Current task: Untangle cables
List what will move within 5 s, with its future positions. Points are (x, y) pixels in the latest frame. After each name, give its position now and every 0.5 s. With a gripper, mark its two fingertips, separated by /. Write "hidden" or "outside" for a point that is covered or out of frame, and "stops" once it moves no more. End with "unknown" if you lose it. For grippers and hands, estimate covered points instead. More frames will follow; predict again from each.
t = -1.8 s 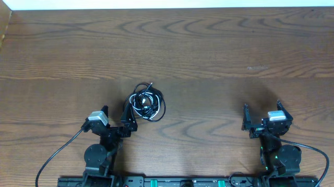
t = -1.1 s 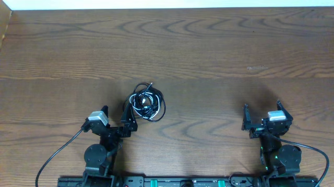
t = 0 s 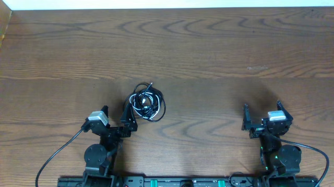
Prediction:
robot's left gripper: (107, 107)/(130, 105) (107, 107)/(130, 105) (107, 108)/(130, 106) (89, 112)/(118, 110) (92, 102)/(123, 98) (103, 99)/(131, 94) (107, 100)/(134, 95) (107, 97)/(131, 89) (118, 102)/(119, 102) (118, 103)/(122, 102) (118, 103)/(123, 101)

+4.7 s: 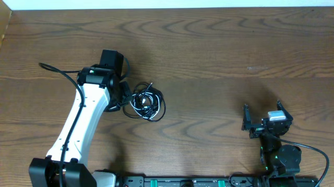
black cable: (146, 102) (146, 102) (146, 102) (146, 102) (146, 102) (146, 102) (147, 102) (152, 98) (158, 92) (160, 95) (155, 96)
white cable: (145, 104) (145, 104) (145, 104) (145, 104) (145, 104) (145, 104) (146, 104) (151, 101) (159, 95) (161, 97) (156, 99)
robot's left gripper: (119, 103)/(122, 102) (118, 103)/(123, 101) (118, 103)/(123, 101) (118, 101)/(123, 100) (120, 108)/(127, 105) (131, 111)/(138, 108) (132, 108)/(139, 105) (142, 102)/(143, 102) (148, 92)/(149, 91) (151, 92)/(152, 92) (147, 93)/(148, 93)
robot's right gripper: (245, 106)/(275, 102) (245, 106)/(275, 102) (245, 106)/(275, 102) (245, 106)/(275, 102) (245, 106)/(275, 102) (241, 107)/(270, 102) (225, 117)/(249, 102) (230, 100)/(254, 89) (214, 92)/(222, 88) (180, 95)/(189, 93) (157, 97)/(164, 94)

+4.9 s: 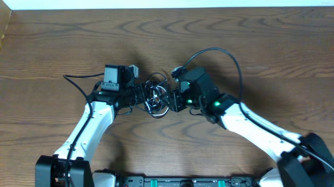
black cable: (156, 96) (155, 95) (153, 96) (145, 98) (145, 98) (145, 98) (147, 98) (153, 97) (160, 97) stops
white cable: (157, 99) (156, 99) (153, 99) (146, 100) (146, 101) (146, 101) (150, 101) (156, 99) (161, 98) stops
robot's left gripper: (147, 93)/(148, 93) (147, 94)/(148, 94) (141, 91)/(148, 83) (117, 87)/(128, 77) (94, 109)/(103, 98) (96, 112)/(105, 101) (96, 112)/(105, 101) (95, 112)/(105, 101) (106, 104)/(116, 96) stops
robot's right gripper: (160, 97)/(167, 94) (155, 95)/(162, 93) (157, 95)/(164, 92) (157, 100)/(164, 95) (139, 98)/(147, 90) (134, 108)/(139, 102) (146, 113)/(149, 109) (151, 112)/(152, 111) (158, 91)/(158, 91) (159, 94)/(164, 91) (156, 109)/(163, 100)

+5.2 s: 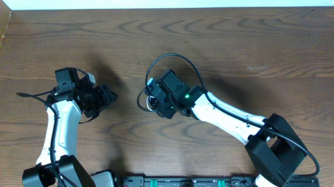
black cable: (160, 97) (161, 96) (165, 97) (166, 96) (166, 87) (168, 88) (168, 89) (168, 91) (168, 94) (158, 98) (131, 104)
white cable: (161, 98) (162, 98) (163, 98) (164, 99) (163, 92) (165, 95) (165, 97) (166, 98) (167, 99) (154, 102) (125, 110)
robot's left gripper: (106, 104)/(116, 96) (105, 104)/(116, 96) (105, 104)/(116, 96) (106, 104)/(117, 96) (122, 95)/(129, 88) (130, 89)/(133, 80) (144, 94)/(148, 85) (150, 95)/(154, 86) (153, 90)/(153, 89) (147, 94)/(147, 94) (123, 98)/(123, 97)
robot's right gripper: (156, 108)/(162, 99) (159, 112)/(165, 103) (162, 110)/(164, 108) (159, 103)/(159, 103) (170, 85)/(170, 85) (170, 86)/(170, 86) (167, 89)/(167, 89) (167, 89)/(167, 89) (167, 89)/(167, 89) (170, 92)/(170, 91) (168, 95)/(168, 95)

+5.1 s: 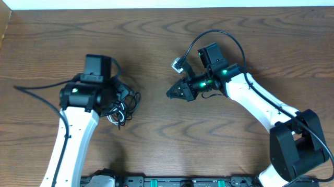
black cable: (124, 105) (130, 108) (136, 110) (136, 110) (136, 110) (137, 109) (141, 108) (145, 107) (150, 104) (156, 103) (162, 99)
white cable: (117, 112) (128, 111) (140, 110) (139, 110) (137, 109) (138, 109) (142, 108) (146, 107) (147, 105) (147, 104) (144, 100)
robot's left gripper: (119, 96)/(120, 96) (135, 98)/(141, 95) (122, 94)/(136, 87) (117, 107)/(130, 101) (128, 110)/(132, 109) (131, 108)/(132, 108) (132, 108)/(133, 108) (133, 108)/(134, 108) (134, 108)/(134, 108) (133, 108)/(134, 108) (125, 98)/(126, 97)
robot's right gripper: (167, 94)/(168, 94) (177, 94)/(179, 93) (172, 97)/(174, 96) (154, 108)/(159, 107) (146, 118)/(151, 117) (147, 117)/(148, 117) (154, 107)/(154, 107) (162, 100)/(162, 100) (183, 93)/(183, 93) (210, 93)/(210, 93) (245, 89)/(245, 89)

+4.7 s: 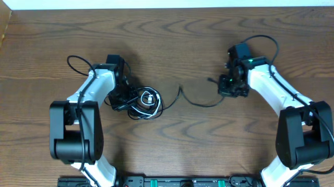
black cable: (158, 102) (165, 96) (165, 93) (163, 91) stops
white cable: (147, 104) (142, 98) stops
robot's left gripper: (134, 107)/(135, 107) (123, 96)/(124, 96) (123, 97)/(124, 96) (123, 97)/(124, 96) (123, 97)/(124, 96) (123, 97)/(124, 96) (117, 101)/(130, 92) stops
robot's right gripper: (223, 93)/(223, 93) (255, 86)/(255, 86) (246, 74)/(257, 79) (232, 64)/(250, 70) (221, 65)/(235, 70) (190, 79)/(199, 82) (175, 84)/(186, 87) (168, 87)/(178, 90) (147, 96)/(163, 90) (141, 110)/(154, 98) (150, 102)/(150, 102)

